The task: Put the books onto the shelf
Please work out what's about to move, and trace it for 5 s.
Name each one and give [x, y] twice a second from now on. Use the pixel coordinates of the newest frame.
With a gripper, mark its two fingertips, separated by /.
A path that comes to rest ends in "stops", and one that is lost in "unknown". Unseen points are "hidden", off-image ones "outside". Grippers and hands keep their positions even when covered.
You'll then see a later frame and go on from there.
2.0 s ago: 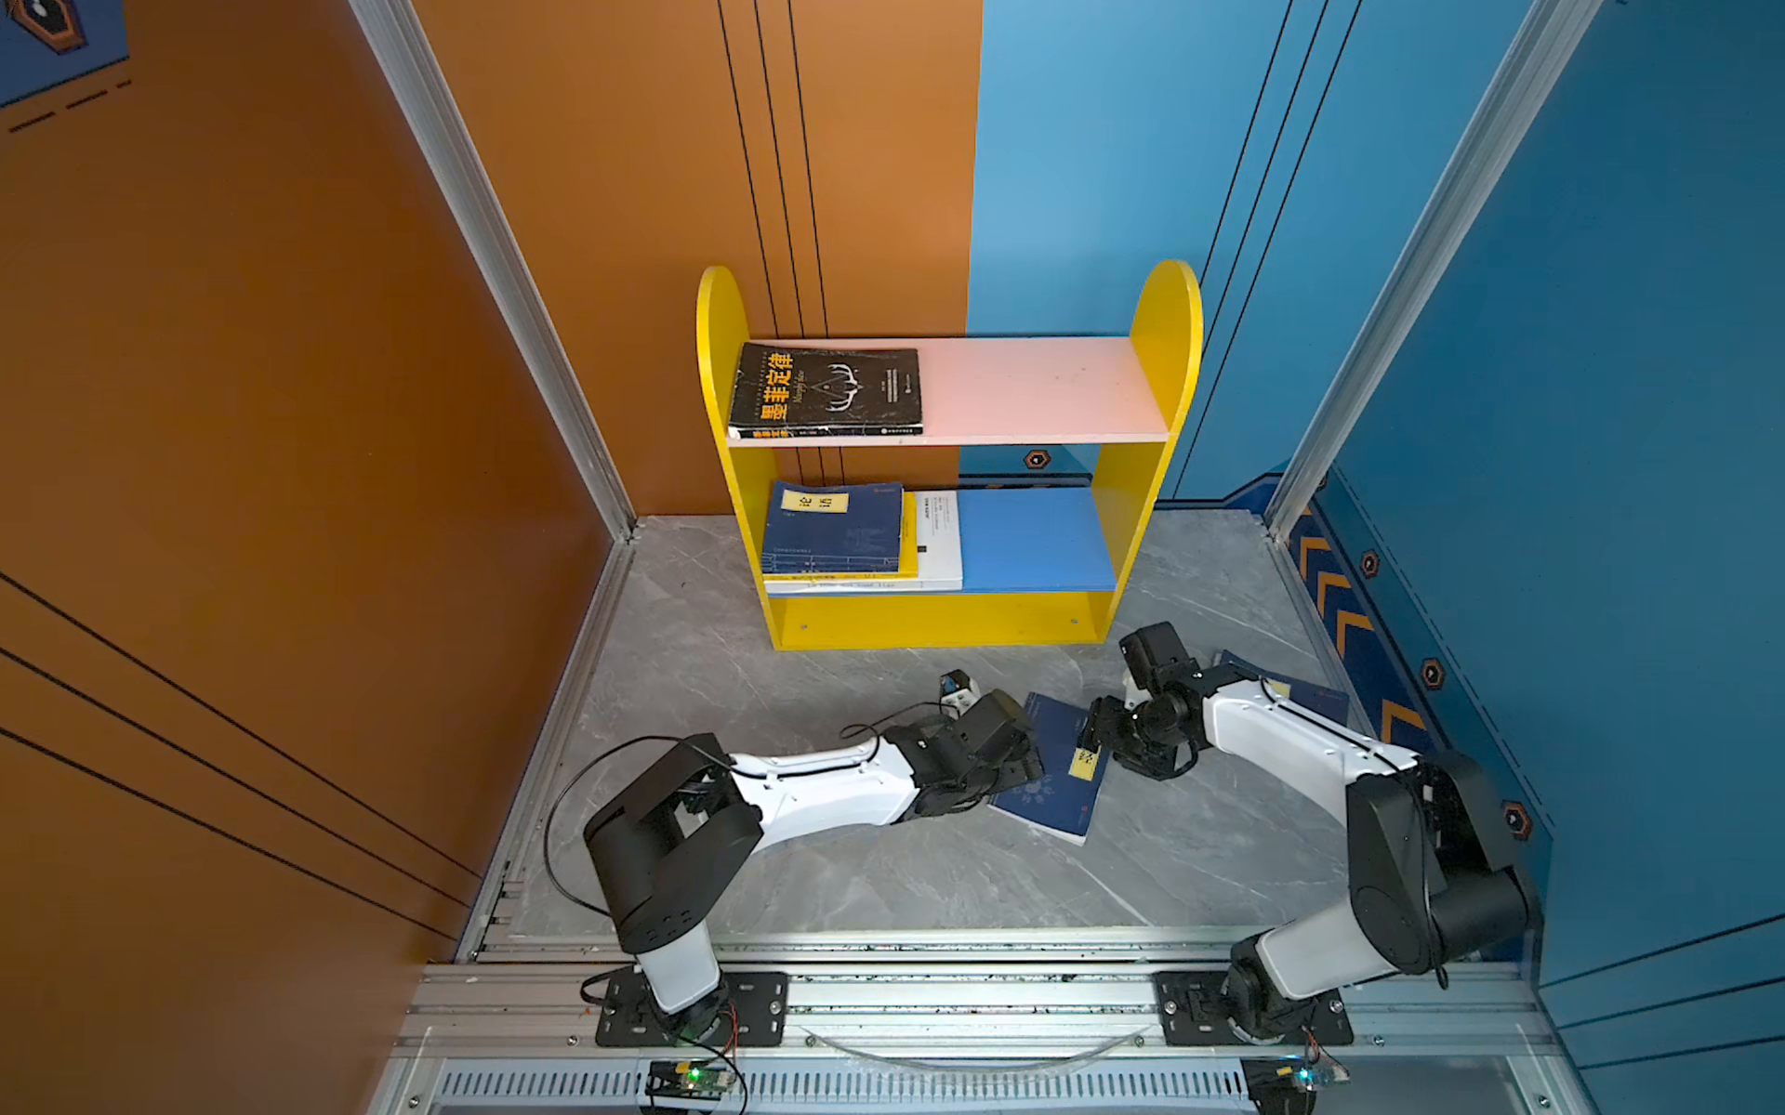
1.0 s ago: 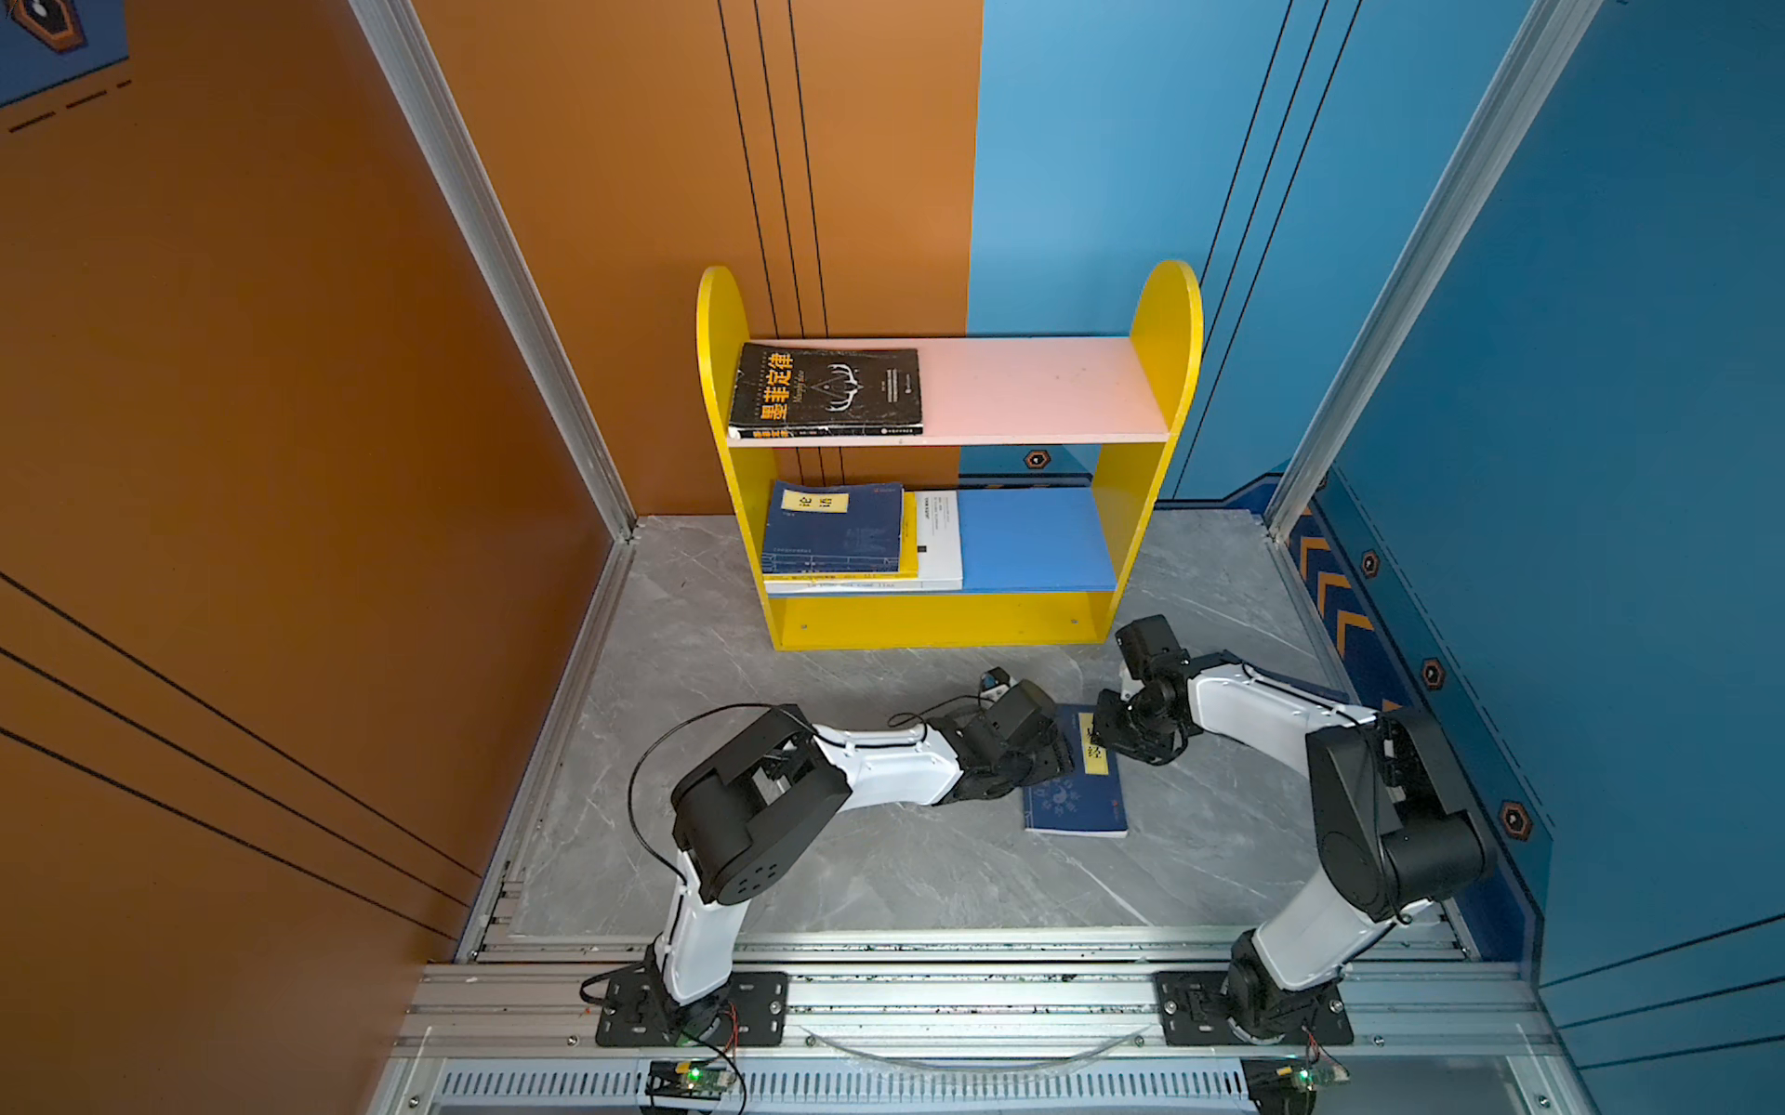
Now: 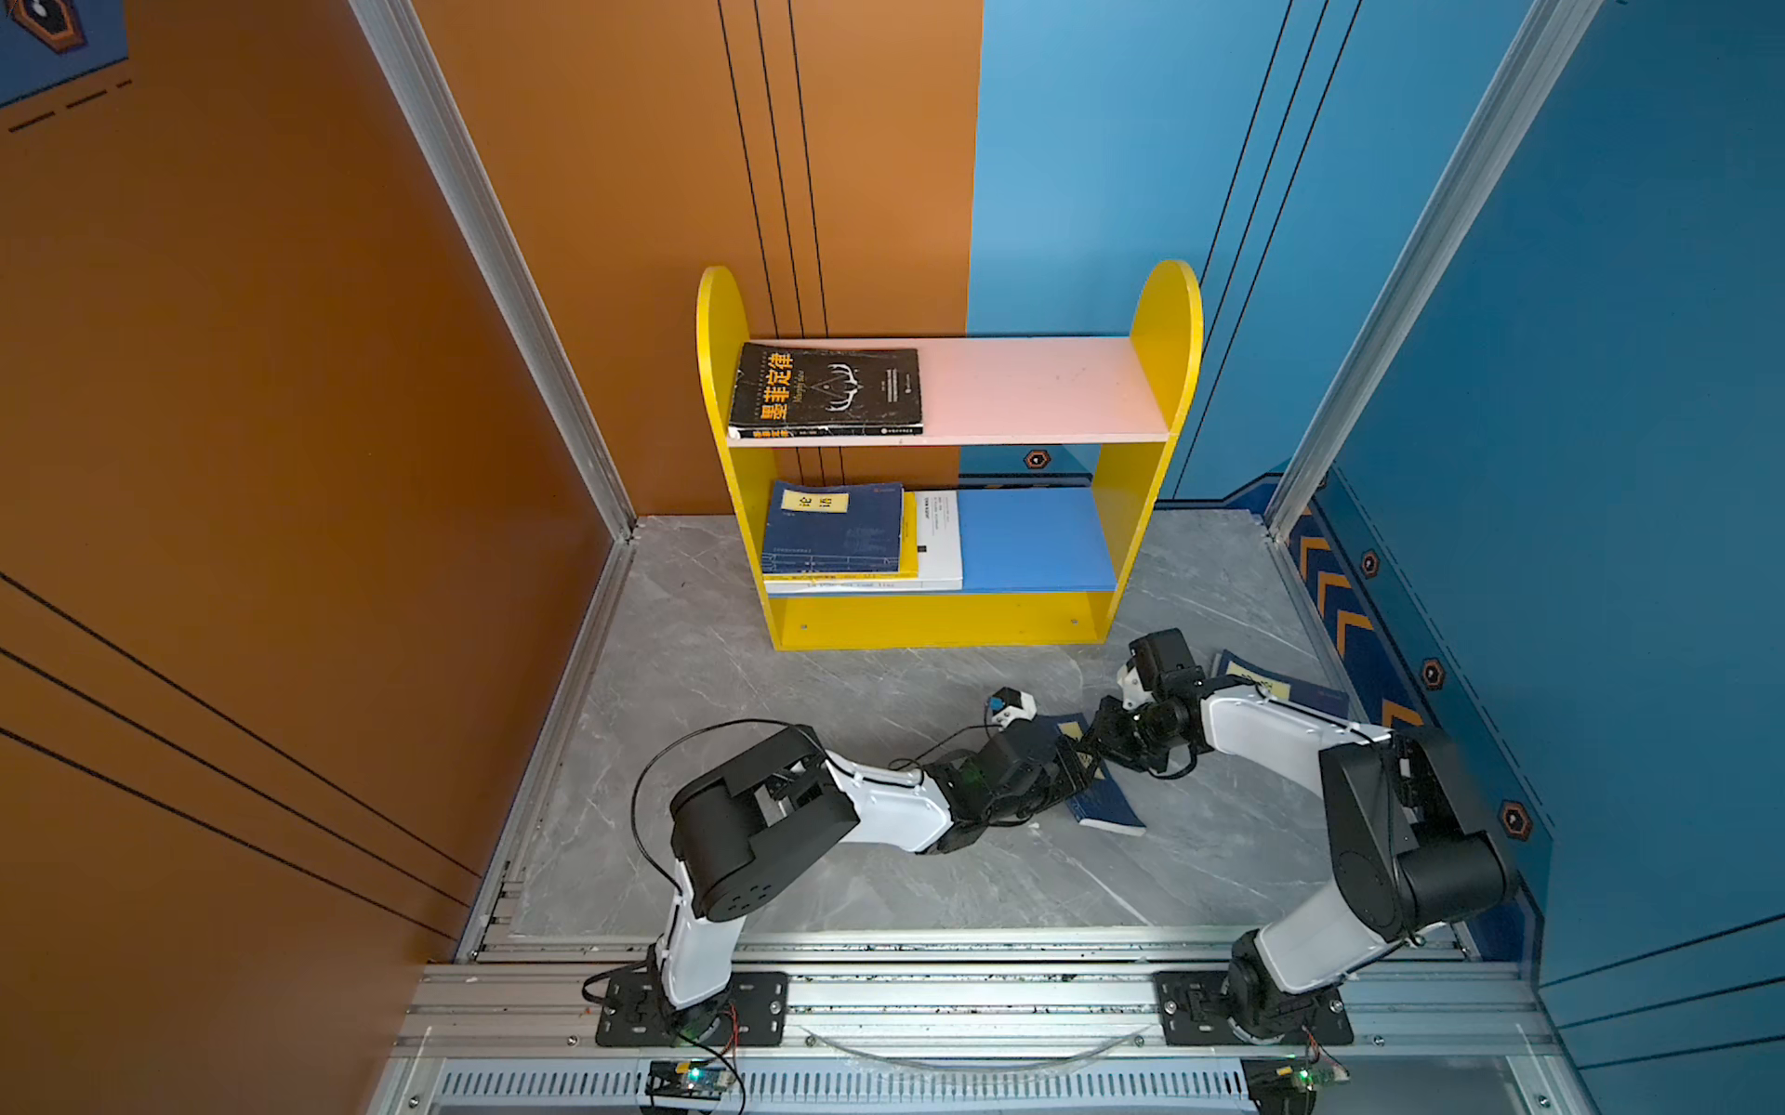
dark blue book with yellow label: [1085, 769] [1079, 772] [1072, 776] [1065, 780] [1061, 785] [1057, 789] [1053, 794] [1049, 796] [1043, 794] [1035, 796] [1026, 800]
robot's left gripper: [1073, 772]/[1101, 757] [1060, 772]/[1086, 758] [1056, 770]/[1080, 756] [1051, 771]/[1073, 757] [1041, 775]/[1063, 762] [1035, 790]/[1056, 778] [1028, 796]/[1047, 784] [1028, 793]/[1046, 781] [1025, 787]/[1041, 777] [1005, 791]/[1021, 783] [990, 795]/[1006, 789]
robot's right gripper: [1080, 746]/[1099, 755] [1071, 744]/[1088, 753] [1066, 740]/[1082, 750] [1064, 741]/[1081, 750] [1069, 757]/[1086, 767] [1068, 763]/[1085, 774] [1061, 768]/[1079, 779] [1060, 770]/[1076, 782] [1055, 769]/[1072, 782] [1048, 762]/[1068, 779] [1042, 750]/[1070, 775]

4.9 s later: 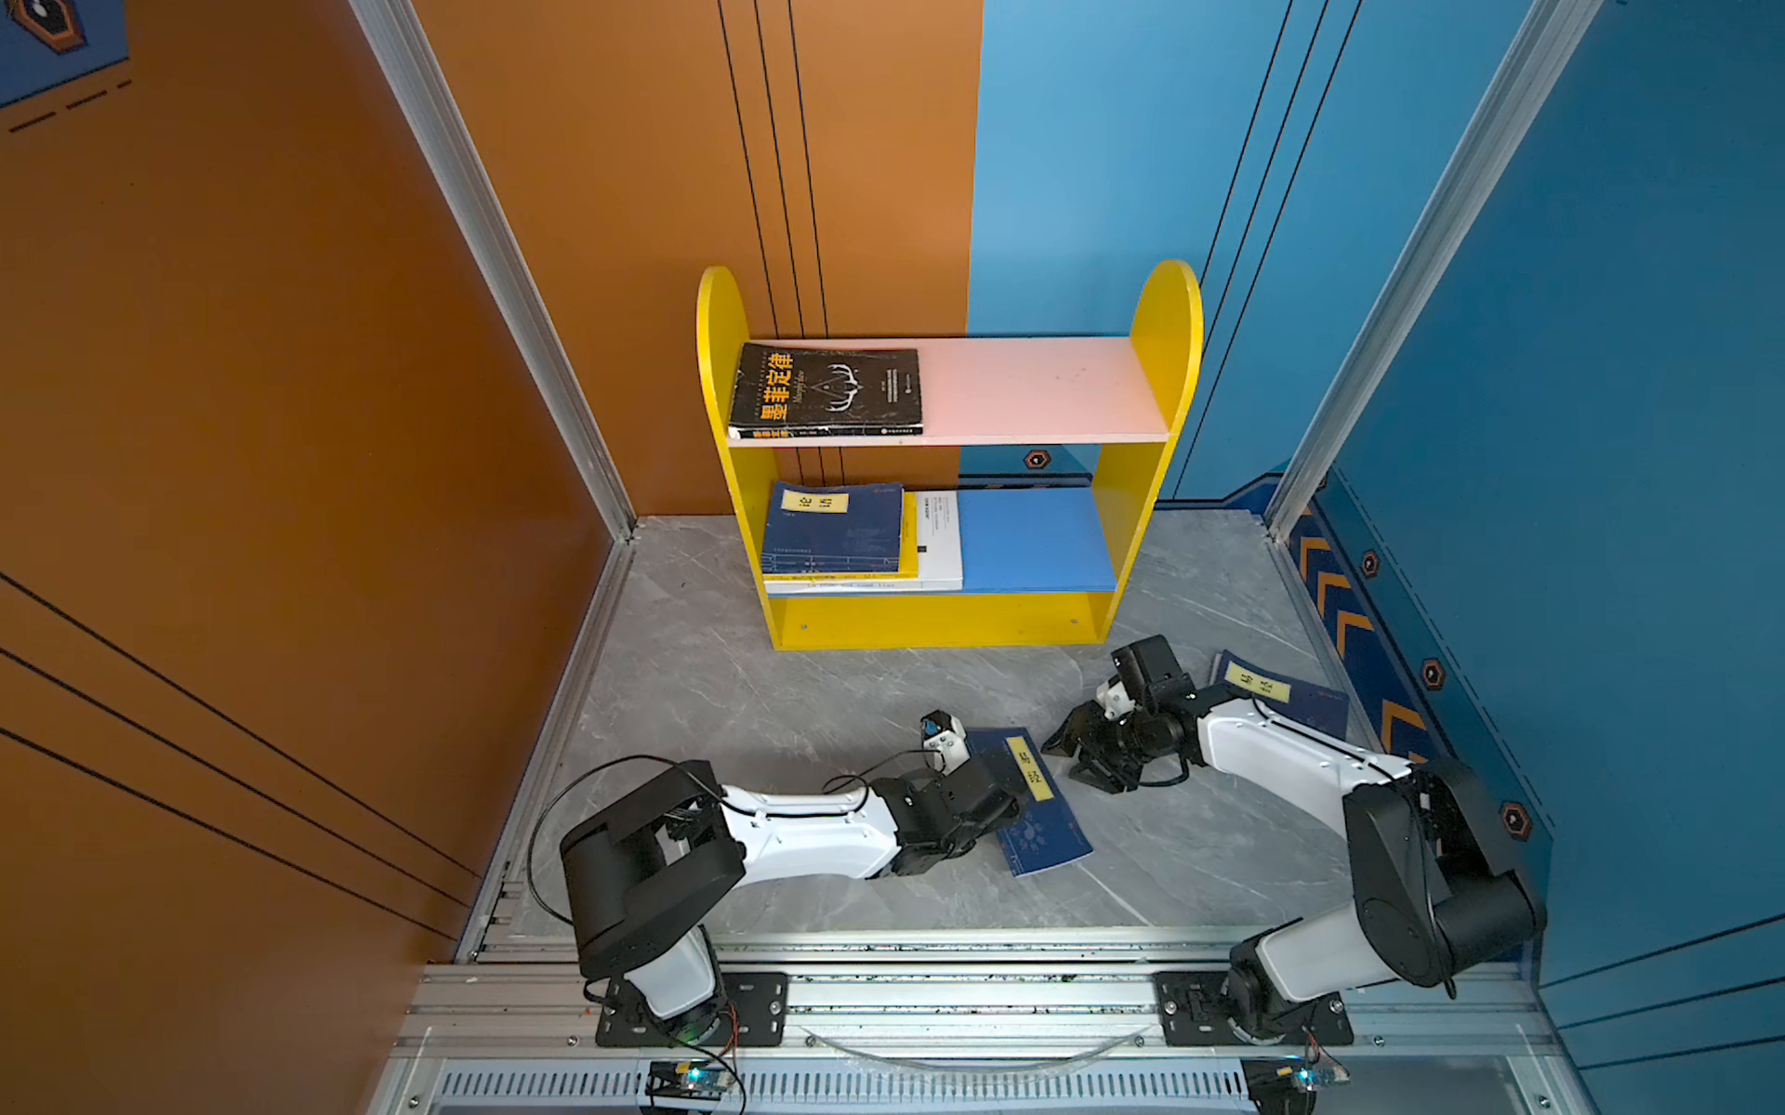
robot's left gripper: [992, 794]/[1008, 787] [987, 791]/[1002, 784] [986, 781]/[1001, 775] [983, 779]/[998, 774] [968, 790]/[988, 783] [948, 797]/[977, 786] [941, 803]/[977, 789] [936, 803]/[981, 788] [933, 803]/[985, 788] [938, 795]/[992, 780] [957, 817]/[1009, 799]
robot's right gripper: [1043, 751]/[1069, 774] [1042, 741]/[1079, 775] [1056, 728]/[1098, 767] [1069, 731]/[1112, 772] [1080, 743]/[1123, 785] [1086, 757]/[1130, 801] [1089, 761]/[1133, 806] [1089, 764]/[1133, 808] [1088, 768]/[1133, 812] [1088, 770]/[1132, 814] [1068, 768]/[1110, 798]

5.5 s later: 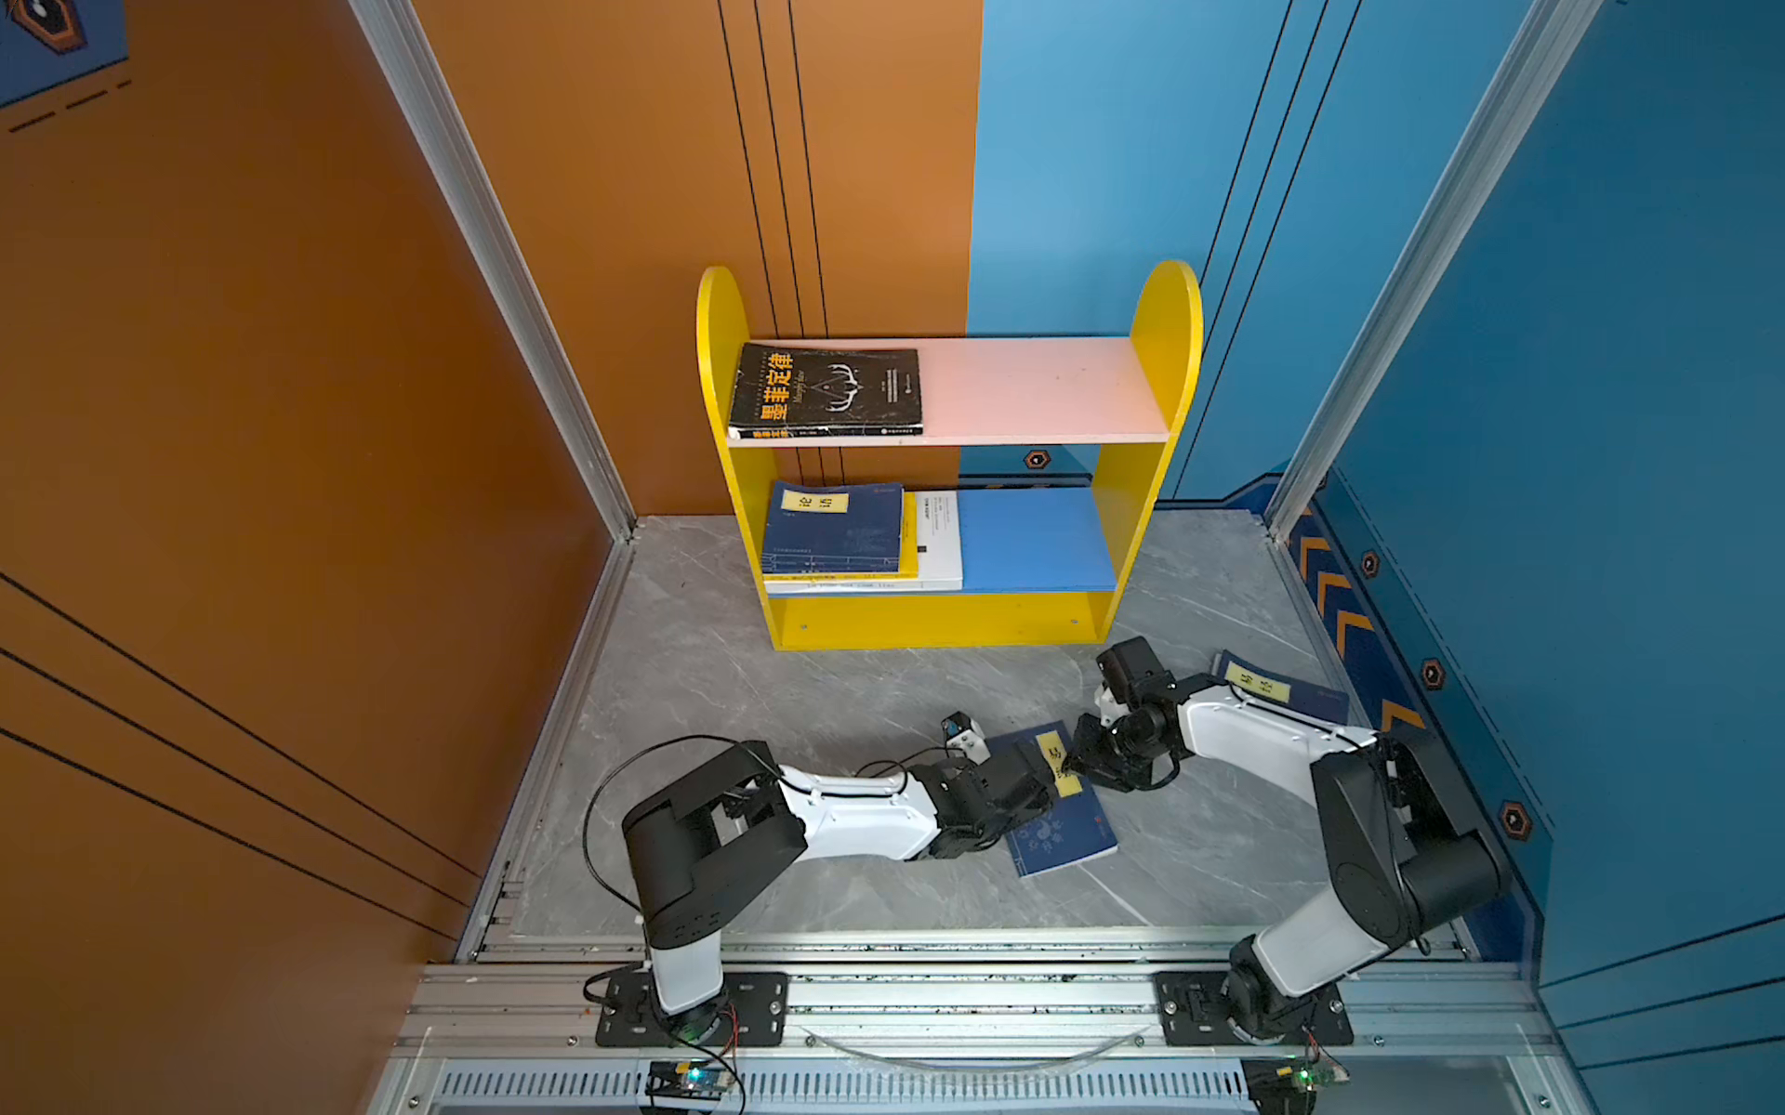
dark blue book with yellow label: [1049, 797] [1046, 783] [1046, 761] [1042, 757] [1045, 754] [1057, 751] [1071, 745] [1075, 738] [1071, 735] [1067, 732] [1062, 724]
robot's left gripper: [997, 806]/[1040, 783] [1000, 793]/[1038, 775] [1029, 759]/[1064, 741] [1032, 761]/[1059, 743] [1037, 764]/[1052, 756] [1039, 758]/[1045, 755] [1055, 748]/[1061, 744] [1059, 749]/[1065, 746] [1063, 743]/[1073, 738] [1063, 751]/[1078, 743] [1058, 739]/[1064, 736]
robot's right gripper: [1063, 771]/[1085, 781] [1060, 756]/[1080, 763] [1047, 754]/[1065, 761] [1042, 755]/[1060, 763] [1059, 751]/[1078, 762] [1058, 741]/[1078, 754] [1085, 735]/[1110, 755] [1083, 738]/[1108, 758] [1075, 729]/[1098, 748] [1068, 729]/[1091, 747] [1094, 667]/[1124, 700]

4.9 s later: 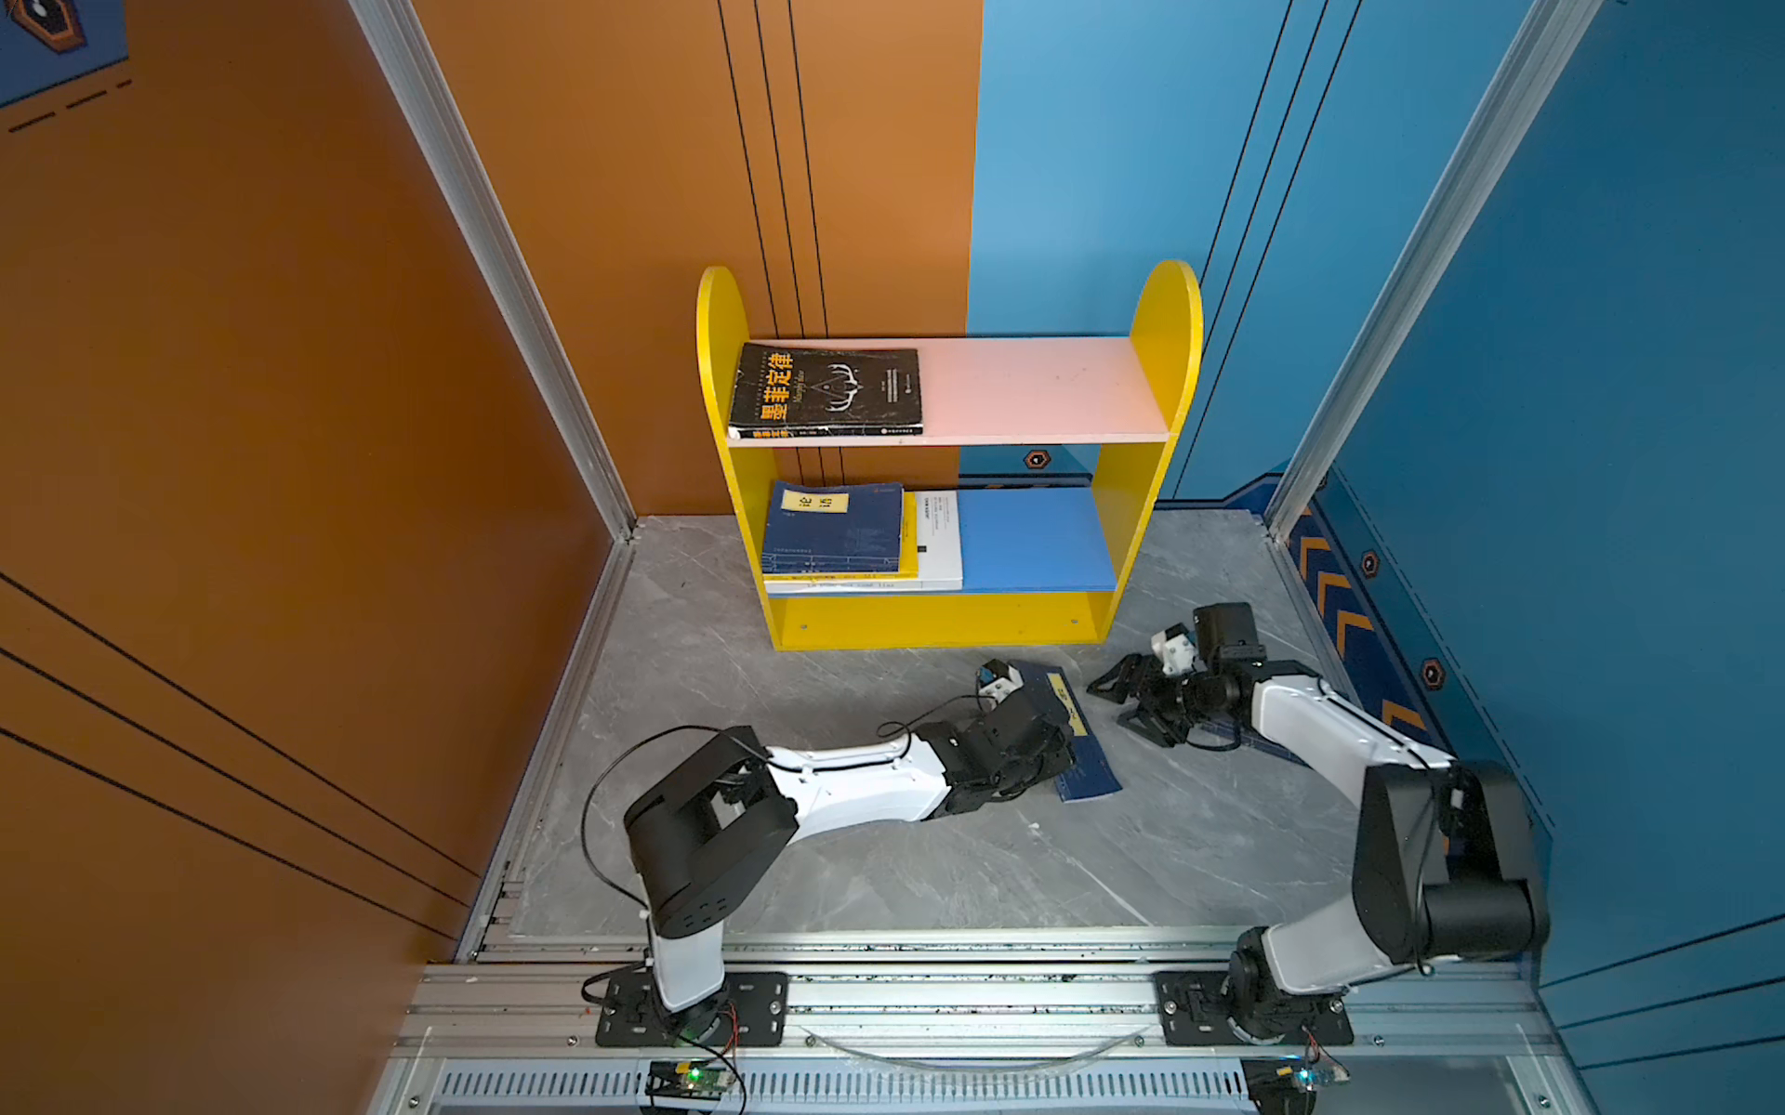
dark blue book with yellow label: [1063, 730] [988, 653] [881, 561] [860, 537] [861, 518] stops
robot's left gripper: [1059, 745]/[1065, 742] [1012, 675]/[1017, 672] [888, 575]/[892, 570] [869, 555]/[872, 549] [871, 536]/[873, 530] [869, 534]/[872, 519] [835, 536]/[840, 494] [806, 553]/[809, 511] stops
robot's right gripper: [1089, 689]/[1117, 719] [1099, 608]/[1122, 652] [1032, 553]/[1037, 598] [962, 523]/[961, 563] [911, 533]/[913, 566] [906, 540]/[906, 545] [918, 528]/[919, 532] stops

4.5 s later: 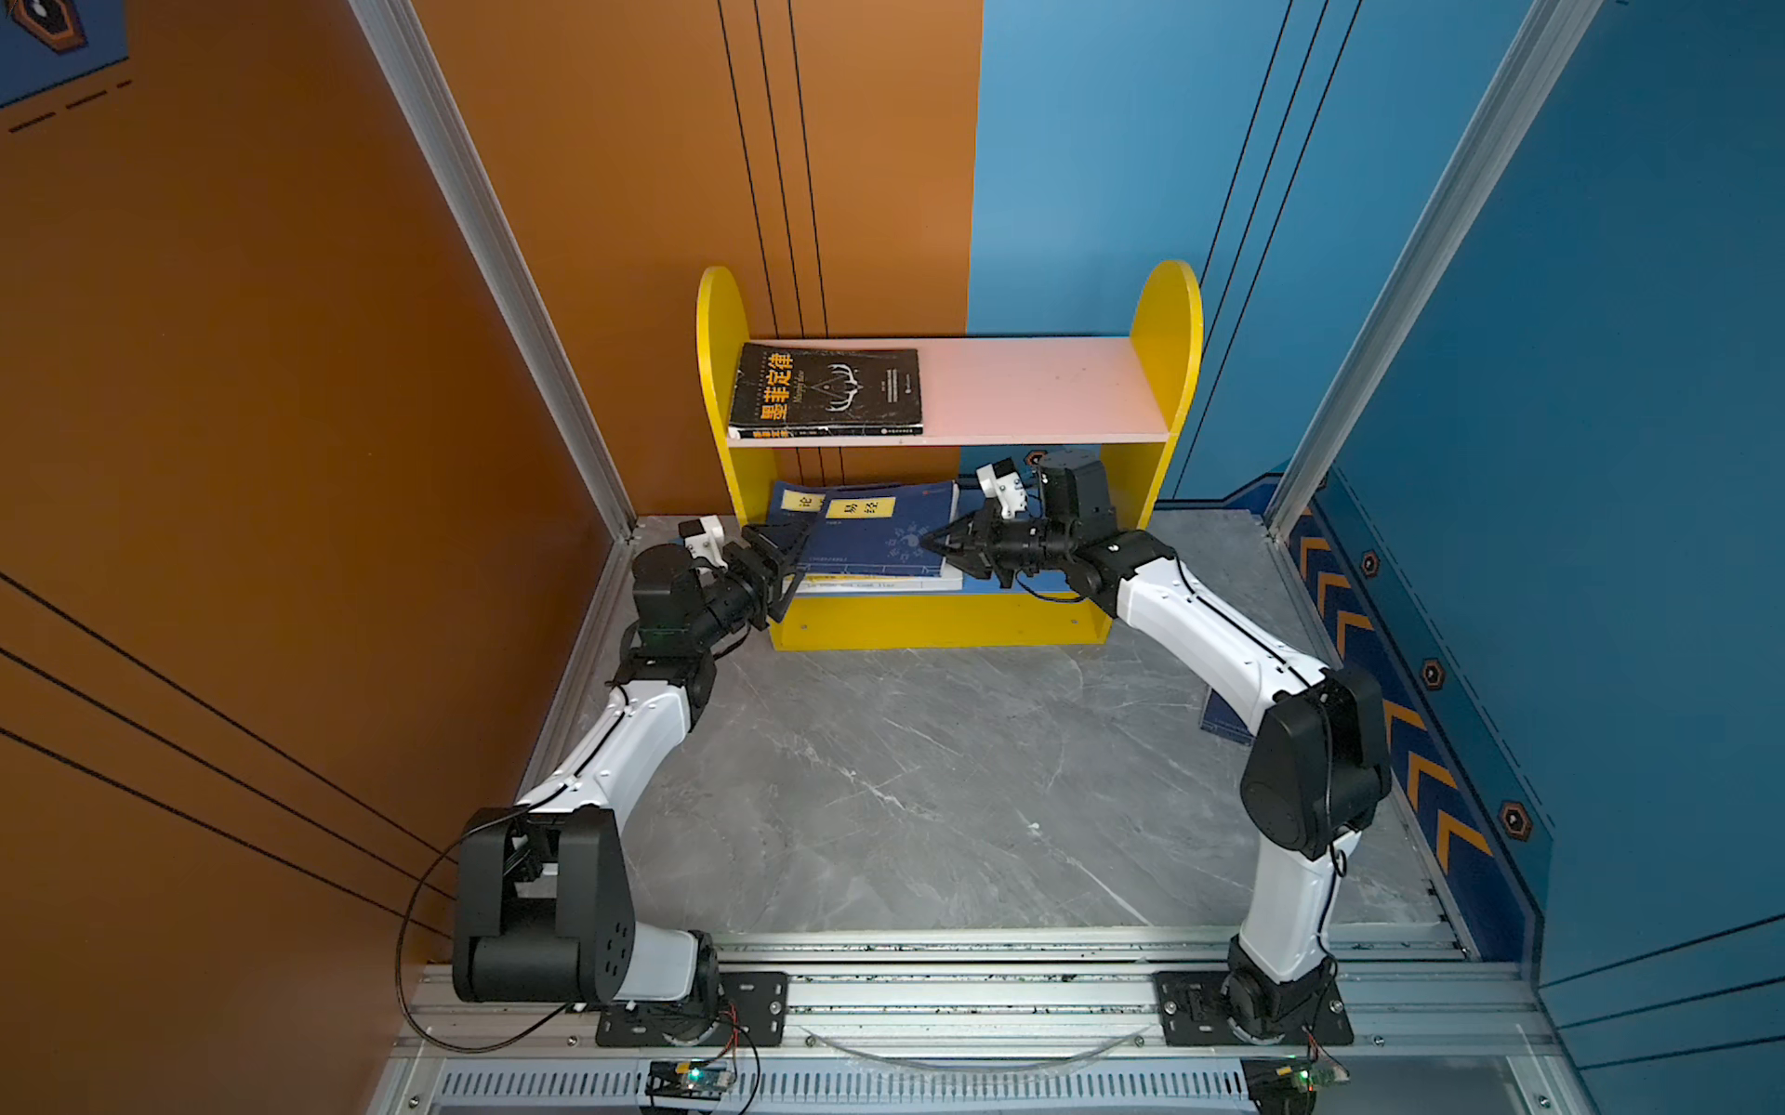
dark blue book with yellow label: [876, 530] [870, 524] [870, 516] [848, 518] [835, 514] [828, 519] [826, 516] [826, 496] [827, 497] stops
robot's left gripper: [805, 566]/[809, 526] [806, 555]/[808, 516] [811, 547]/[810, 521] [801, 541]/[801, 537] [790, 537]/[790, 533] [783, 540]/[784, 537] [782, 543]/[782, 536] [727, 543]/[753, 498] [715, 599]/[748, 549] [718, 599]/[751, 550] [722, 611]/[755, 561]
robot's right gripper: [923, 543]/[926, 547] [919, 538]/[921, 541] [920, 529]/[922, 532] [906, 529]/[911, 542] [898, 525]/[904, 542] [880, 534]/[886, 553] [885, 537]/[887, 542] [888, 515]/[890, 519] [878, 527]/[881, 531] stops

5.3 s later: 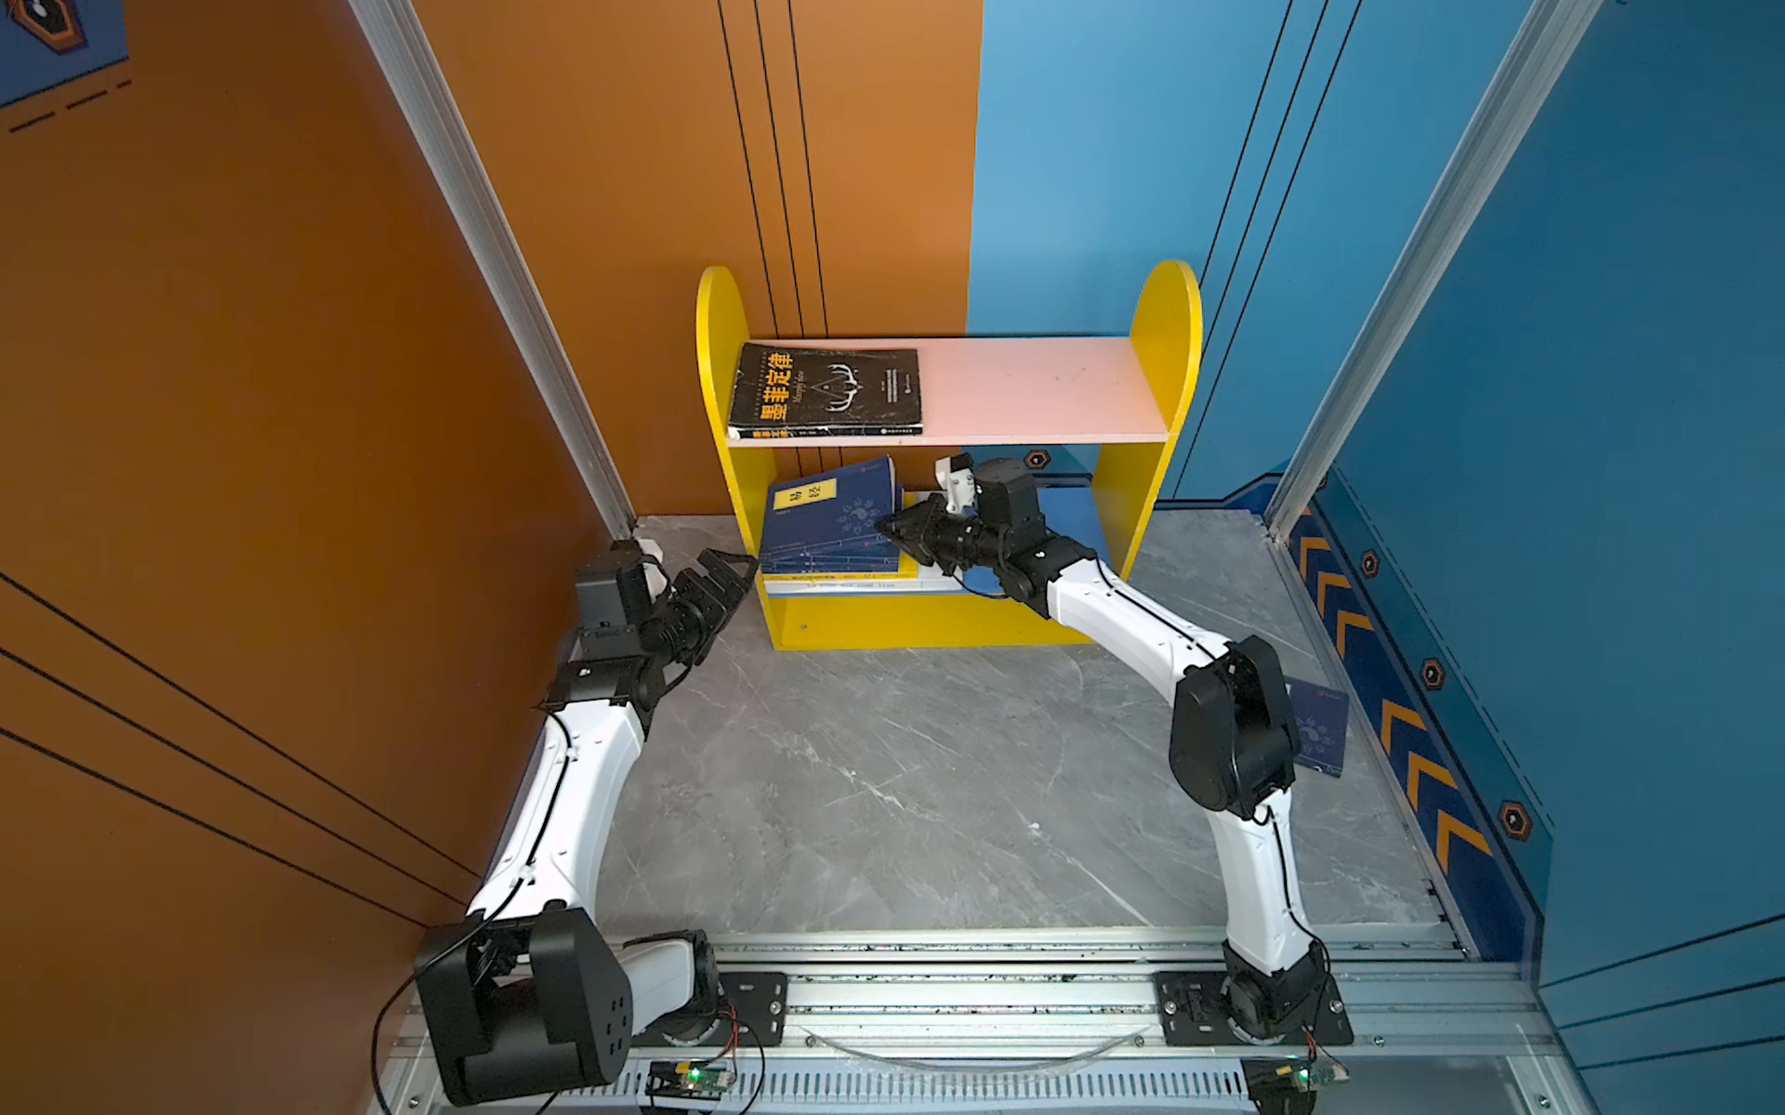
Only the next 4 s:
robot's left gripper: [723, 612]/[756, 562] [740, 610]/[772, 559] [753, 592]/[783, 540] [753, 598]/[784, 546] [751, 599]/[782, 547] [754, 594]/[785, 543] [775, 565]/[805, 522] [777, 586]/[816, 551] [840, 646]/[895, 620]
robot's right gripper: [877, 524]/[880, 528] [877, 526]/[880, 529] [878, 530]/[881, 533] [877, 529]/[881, 532] [891, 537]/[901, 544] [897, 534]/[908, 541] [898, 529]/[931, 543] [917, 568]/[968, 582] [1085, 560]/[1151, 589]

